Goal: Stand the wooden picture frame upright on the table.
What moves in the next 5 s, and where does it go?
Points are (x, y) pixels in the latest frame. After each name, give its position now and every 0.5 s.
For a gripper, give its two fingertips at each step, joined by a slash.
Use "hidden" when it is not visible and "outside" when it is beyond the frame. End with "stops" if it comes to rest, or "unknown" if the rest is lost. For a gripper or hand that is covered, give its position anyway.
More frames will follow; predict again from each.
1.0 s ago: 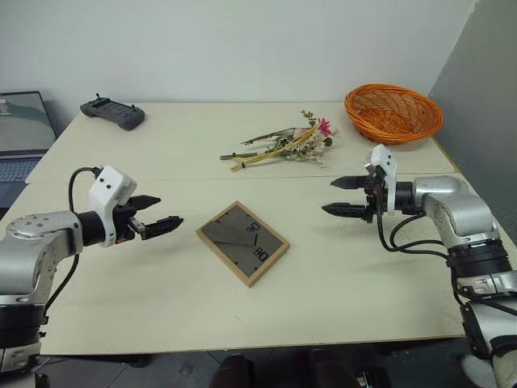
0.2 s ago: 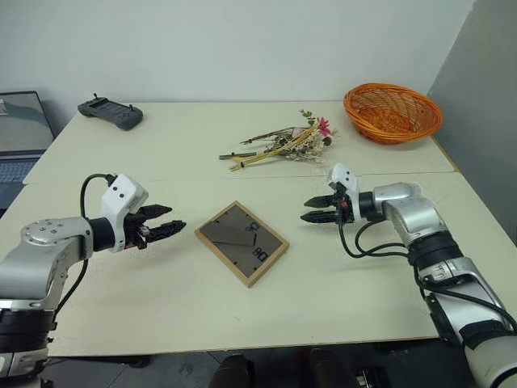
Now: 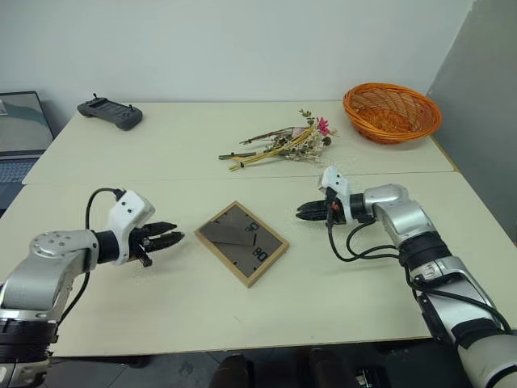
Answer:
wooden picture frame: (242, 243) (242, 243) (245, 242) (252, 242) (266, 242) (262, 242) (261, 242) (250, 240) (253, 234) (270, 202) (271, 194)
left gripper: (184, 234)/(177, 226) (202, 240)/(200, 238) (225, 226)/(224, 223) (224, 242)/(222, 240) (237, 244)/(235, 242) (232, 243)/(228, 245) (242, 253)/(233, 259) (250, 249)/(243, 256) (250, 247)/(244, 253) (267, 219)/(262, 223) (269, 212)/(264, 216)
right gripper: (296, 214)/(296, 209) (284, 238)/(285, 235) (271, 256)/(272, 254) (280, 248)/(282, 246) (294, 238)/(296, 235) (296, 232)/(298, 229) (288, 239)/(290, 237) (278, 243)/(279, 241) (305, 230)/(306, 227) (278, 200)/(288, 183) (268, 200)/(282, 178)

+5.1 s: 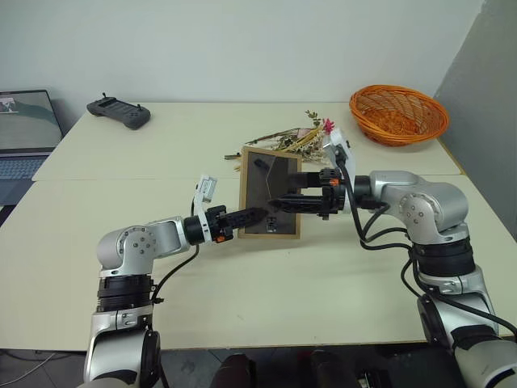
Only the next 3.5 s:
wooden picture frame: (271, 193) (268, 203) (273, 215) (277, 220) (282, 188) (282, 156) (280, 178) (278, 195)
left gripper: (268, 212)/(263, 216) (265, 219)/(260, 224) (268, 228)/(263, 234) (273, 232)/(265, 240) (256, 223)/(240, 221) (237, 222)/(212, 200) (236, 229)/(213, 208) (236, 234)/(213, 213)
right gripper: (267, 202)/(281, 179) (304, 210)/(312, 178) (300, 212)/(300, 181) (290, 207)/(287, 189) (289, 193)/(291, 182) (283, 188)/(289, 178) (284, 210)/(289, 197) (284, 229)/(289, 212)

